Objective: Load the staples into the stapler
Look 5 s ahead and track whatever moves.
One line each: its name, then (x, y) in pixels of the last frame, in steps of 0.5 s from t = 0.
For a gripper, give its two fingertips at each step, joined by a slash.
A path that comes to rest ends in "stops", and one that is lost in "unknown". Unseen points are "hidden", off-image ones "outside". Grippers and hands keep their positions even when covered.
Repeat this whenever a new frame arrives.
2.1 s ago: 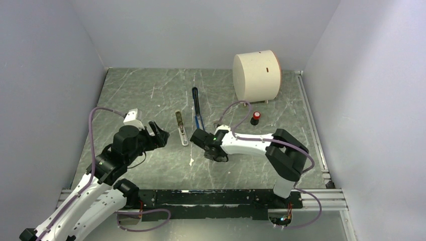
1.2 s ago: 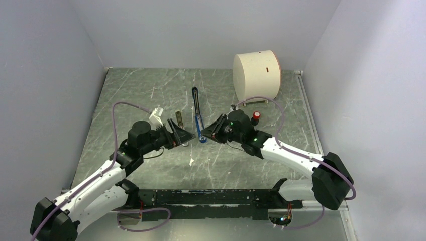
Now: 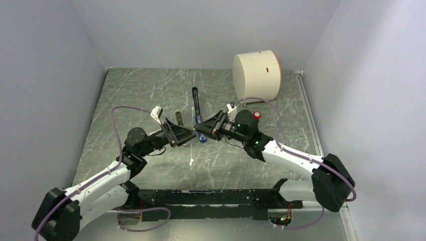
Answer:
robot's left gripper: (195, 135)/(196, 132) (196, 135)/(197, 133) (196, 134)/(197, 133) (196, 135)/(197, 134) (191, 138)/(192, 138) (185, 153)/(187, 153) (190, 158)/(194, 160) (168, 133)/(172, 133) (171, 131)/(173, 130) (174, 133)/(176, 132) (175, 139)/(176, 139)
robot's right gripper: (195, 126)/(196, 128) (195, 128)/(196, 130) (195, 128)/(196, 130) (196, 128)/(197, 131) (209, 124)/(213, 130) (224, 132)/(229, 138) (227, 137)/(233, 142) (226, 140)/(232, 145) (224, 143)/(230, 147) stops

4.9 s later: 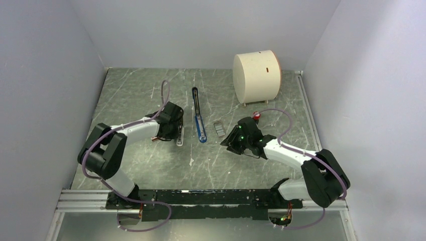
small silver staple strip: hidden hidden hidden hidden hidden hidden hidden (204, 151) (209, 139) stops
robot's left gripper: (175, 138)/(177, 137) (176, 149)/(178, 149) (176, 158)/(182, 158) (174, 160)/(183, 160) (177, 159)/(181, 159) (178, 159)/(181, 159) (187, 159)/(189, 159) (202, 151)/(203, 150) (208, 139)/(208, 138) stops
robot's right gripper: (222, 144)/(227, 148) (222, 145)/(227, 149) (222, 145)/(227, 149) (221, 145)/(226, 149) (220, 146)/(226, 150) (220, 146)/(225, 150) (218, 144)/(224, 146) (211, 145)/(217, 142) (210, 147)/(214, 137) (209, 142)/(211, 133) (207, 140)/(208, 135)

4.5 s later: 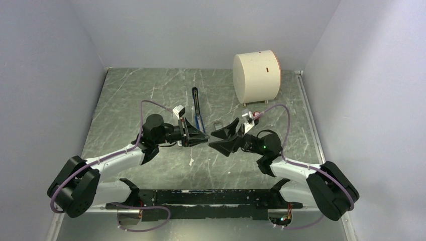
robot's left gripper: (209, 139)/(209, 137) (209, 138)/(209, 137) (208, 138)/(208, 136) (203, 139)/(206, 131) (166, 133)/(182, 128) (157, 134)/(174, 130) (155, 132)/(172, 130) (154, 132)/(172, 130) (154, 131)/(172, 129) (154, 131)/(172, 130) (155, 136)/(172, 133)
robot's right gripper: (209, 143)/(211, 133) (207, 140)/(208, 134) (208, 136)/(208, 135) (210, 136)/(210, 135) (214, 134)/(216, 134) (214, 152)/(217, 152) (220, 159)/(222, 158) (219, 160)/(225, 158) (219, 159)/(224, 158) (220, 158)/(222, 158) (218, 154)/(221, 153)

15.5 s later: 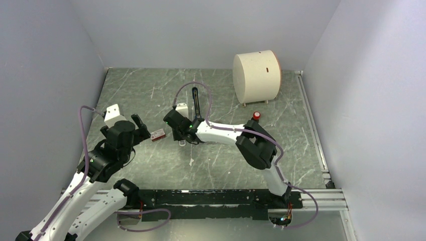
robot's left gripper: (126, 133)/(145, 125) (126, 133)/(145, 125) (126, 133)/(145, 126) (139, 137)/(151, 132) (159, 153)/(169, 149) (168, 154)/(175, 151) (175, 150)/(179, 148) (178, 147)/(179, 146) (181, 144)/(182, 143) stops
robot's right gripper: (177, 135)/(181, 134) (178, 135)/(179, 134) (178, 132)/(181, 132) (179, 118)/(191, 118) (174, 112)/(185, 111) (178, 115)/(184, 114) (176, 115)/(182, 114) (176, 116)/(182, 115) (179, 118)/(185, 117) (182, 124)/(188, 122) (183, 131)/(188, 129)

